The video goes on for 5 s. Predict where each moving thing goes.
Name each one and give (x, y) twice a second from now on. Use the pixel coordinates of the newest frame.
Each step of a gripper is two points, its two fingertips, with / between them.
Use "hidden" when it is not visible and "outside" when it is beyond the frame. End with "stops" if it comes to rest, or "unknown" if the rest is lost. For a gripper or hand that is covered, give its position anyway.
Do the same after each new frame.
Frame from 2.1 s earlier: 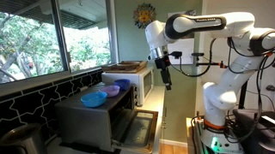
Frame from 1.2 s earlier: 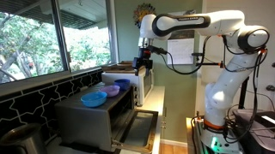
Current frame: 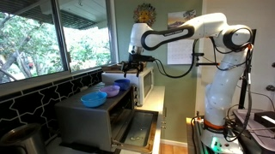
dark blue cup: (122, 84) (122, 84) (121, 84) (120, 84) (119, 83) (121, 81) (122, 78) (122, 77) (122, 77) (121, 73) (121, 73)
gripper: (137, 76)/(126, 77) (135, 78)/(125, 79) (132, 80)/(124, 82) (127, 82)/(125, 83) (126, 82)/(125, 82) (126, 79)/(126, 80) (129, 75)/(128, 75) (128, 74)/(127, 74) (128, 74)/(127, 74) (126, 69)/(126, 70) (125, 68)/(124, 69)

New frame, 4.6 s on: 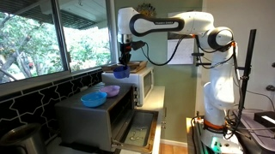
dark blue cup: (121, 72) (121, 73) (119, 74) (116, 75) (115, 75) (114, 74) (113, 74) (113, 74) stops
gripper: (126, 69)/(125, 69) (125, 69)/(125, 69) (123, 71)/(122, 71) (121, 69)/(120, 70) (120, 69)/(119, 69) (119, 68)/(118, 69) (118, 68)/(118, 68) (117, 67)/(117, 68) (116, 67)/(116, 68) stops

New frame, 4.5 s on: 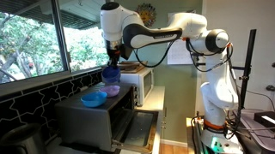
dark blue cup: (111, 74) (111, 74) (110, 73) (110, 72) (110, 72) (110, 71) (108, 71) (105, 72) (101, 75) (99, 75) (97, 75)
gripper: (115, 67)/(115, 68) (114, 66)/(114, 67) (114, 66)/(114, 66) (114, 64)/(114, 65) (114, 64)/(114, 64) (114, 64)/(114, 64) (113, 63)/(112, 63) (110, 64)/(110, 65) (106, 67)/(106, 67) (103, 68)/(103, 69) (102, 67)/(102, 67)

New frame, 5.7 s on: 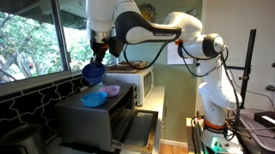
dark blue cup: (94, 73) (94, 73) (94, 74) (93, 74) (93, 73) (93, 73) (93, 73) (94, 74) (97, 71) (105, 67) (113, 69)
gripper: (99, 65)/(99, 65) (99, 64)/(99, 65) (99, 65)/(98, 65) (98, 65)/(98, 65) (98, 64)/(97, 65) (97, 63)/(97, 64) (97, 63)/(97, 64) (99, 65)/(99, 65) (101, 64)/(101, 65) (110, 60)/(110, 60) (120, 66)/(120, 66)

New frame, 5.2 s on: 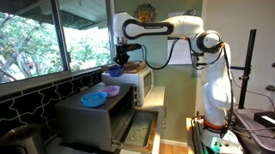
dark blue cup: (116, 71) (121, 77) (120, 79) (119, 80) stops
gripper: (123, 69)/(122, 69) (128, 75)/(128, 75) (127, 79)/(127, 79) (126, 80)/(125, 80) (126, 80)/(126, 80) (128, 81)/(125, 81) (131, 75)/(121, 75) (129, 73)/(117, 74) (125, 77)/(116, 79) (125, 78)/(116, 80) (124, 81)/(115, 84)

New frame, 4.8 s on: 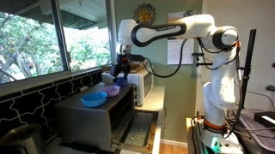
light purple bowl: (110, 91) (110, 91) (110, 91) (110, 91) (110, 90) (111, 88) (118, 88) (128, 92) (136, 98) (135, 101) (133, 101)
gripper: (125, 80)/(115, 82) (122, 83)/(114, 86) (121, 86)/(115, 88) (119, 88)/(116, 89) (117, 87)/(117, 87) (118, 84)/(118, 84) (125, 84)/(125, 84) (135, 89)/(135, 89) (143, 95)/(143, 95) (143, 98)/(143, 98) (140, 100)/(140, 100)

